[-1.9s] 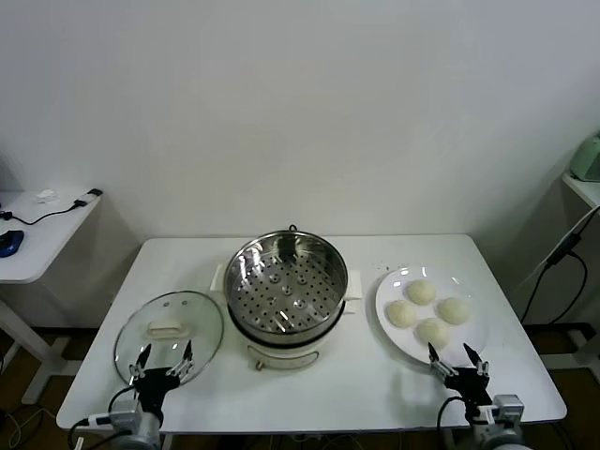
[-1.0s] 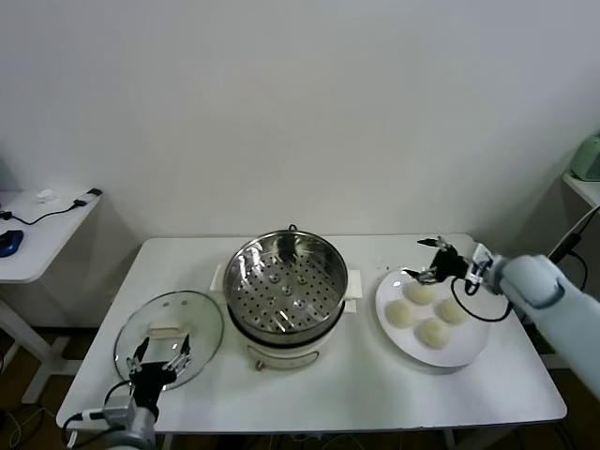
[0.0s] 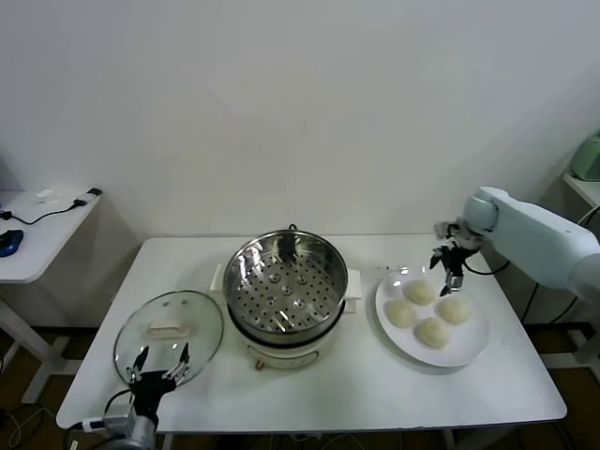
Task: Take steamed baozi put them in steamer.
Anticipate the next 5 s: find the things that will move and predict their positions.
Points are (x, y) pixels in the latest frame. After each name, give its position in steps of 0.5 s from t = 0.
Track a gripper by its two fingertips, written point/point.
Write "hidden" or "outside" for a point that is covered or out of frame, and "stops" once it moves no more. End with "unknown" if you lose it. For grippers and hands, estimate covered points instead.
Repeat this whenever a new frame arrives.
white baozi: (421, 292) (420, 292) (418, 290) (362, 249) (314, 240) (292, 261) (287, 264) stops
robot's right gripper: (430, 272)/(438, 300) (421, 280)/(427, 307) (421, 272)/(426, 293) (355, 205)/(370, 227) (290, 248)/(316, 258) (277, 261)/(302, 265) (269, 259)/(302, 265) (306, 227)/(338, 245) (406, 257)/(422, 289) (414, 292)/(421, 324) (405, 297)/(410, 327)

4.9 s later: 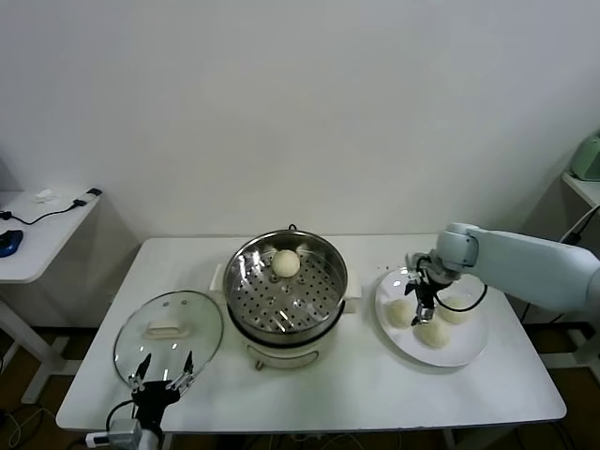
white baozi: (401, 313) (400, 312) (392, 267) (331, 244) (270, 262) (253, 281) (250, 286) stops
robot's left gripper: (150, 354)/(190, 351) (150, 353)/(190, 350) (152, 349)/(192, 347) (153, 343)/(193, 341) (154, 342)/(194, 340) (156, 342)/(195, 340) (159, 340)/(199, 338) (157, 339)/(197, 337) (155, 345)/(195, 343) (160, 351)/(200, 349) (160, 351)/(200, 349)
robot's right gripper: (407, 296)/(412, 326) (402, 302)/(406, 325) (398, 256)/(403, 280) (314, 224)/(317, 250) (263, 259)/(266, 285) (253, 271)/(255, 298) (268, 260)/(274, 292) (384, 238)/(395, 271) (442, 295)/(454, 328) (443, 315)/(450, 348) (435, 318)/(441, 349)

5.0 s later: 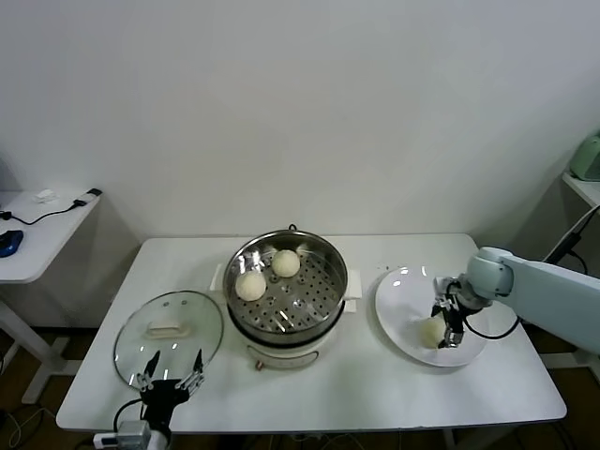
white baozi: (433, 332) (433, 321) (381, 229) (310, 273) (281, 311) (277, 315) stops
white baozi: hidden hidden (454, 310) (454, 310) (454, 310) (454, 310) (454, 310) (454, 310) (454, 310) (453, 310) (444, 289)
robot's right gripper: (435, 318)/(441, 349) (433, 302)/(439, 326) (362, 218)/(377, 241) (288, 271)/(314, 283) (269, 308)/(297, 314) (260, 305)/(298, 313) (346, 240)/(378, 263) (445, 264)/(462, 296) (464, 290)/(475, 321) (455, 295)/(462, 324) (453, 286)/(459, 309)

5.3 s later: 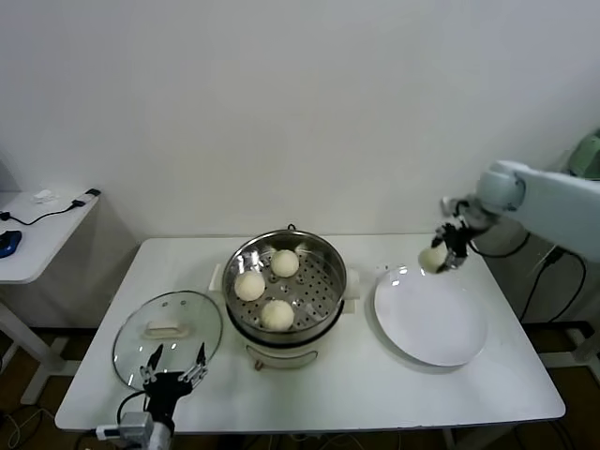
white baozi: (433, 259) (387, 270) (341, 280) (313, 287) stops
robot's left gripper: (162, 345)/(203, 343) (165, 340)/(205, 338) (160, 341)/(201, 338) (160, 339)/(200, 337) (163, 337)/(202, 335) (161, 327)/(201, 326) (151, 316)/(192, 318) (134, 314)/(177, 319) (128, 311)/(161, 325) (141, 317)/(158, 335) (150, 310)/(161, 329)
robot's right gripper: (428, 244)/(434, 268) (343, 228)/(347, 255) (320, 267)/(324, 292) (314, 274)/(318, 302) (315, 244)/(319, 277) (362, 173)/(344, 202) (430, 194)/(401, 211) (467, 281)/(433, 286) (463, 327)/(428, 327) (461, 336)/(425, 335) (461, 338)/(424, 337)

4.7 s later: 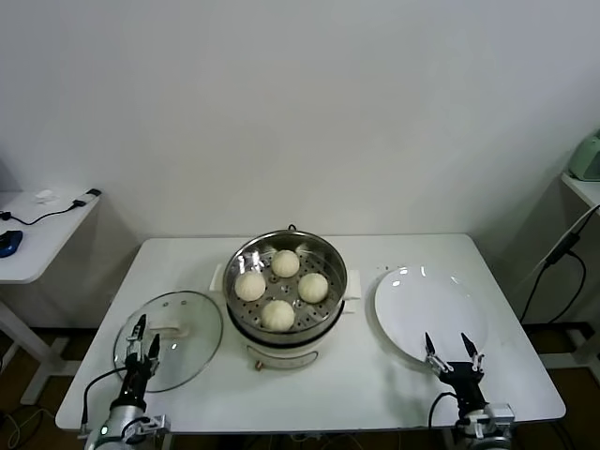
glass lid with white handle: (169, 340) (169, 340) (169, 340) (170, 312) (171, 284) (200, 268) (264, 270) (295, 277) (290, 281) (286, 281) (285, 281)
robot's left gripper: (144, 315)/(159, 334) (154, 308)/(163, 325) (157, 314)/(159, 319) (147, 306)/(148, 307) (120, 260)/(122, 262) (183, 233)/(185, 235) (251, 238)/(252, 240) (283, 243)/(284, 245) (280, 247)/(281, 250) (276, 249)/(276, 251) (276, 249)/(279, 260)
robot's right gripper: (461, 337)/(424, 336) (460, 338)/(424, 337) (457, 338)/(420, 338) (457, 335)/(420, 335) (459, 333)/(421, 333) (459, 337)/(421, 337) (462, 343)/(425, 343) (473, 343)/(434, 342) (483, 342)/(442, 338) stops

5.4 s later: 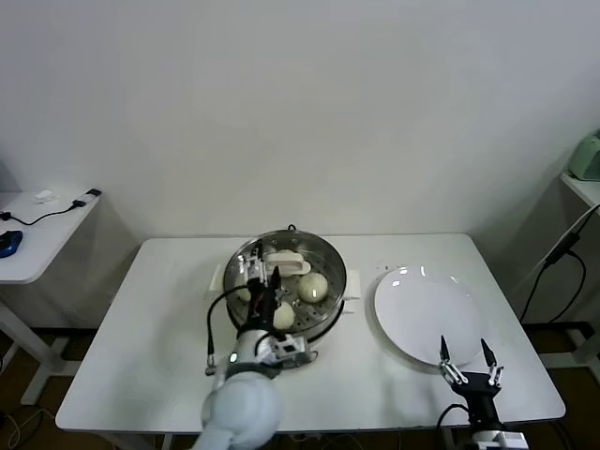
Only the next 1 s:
robot's left gripper: (262, 241)/(277, 266) (187, 249)/(228, 265) (152, 296)/(191, 298)

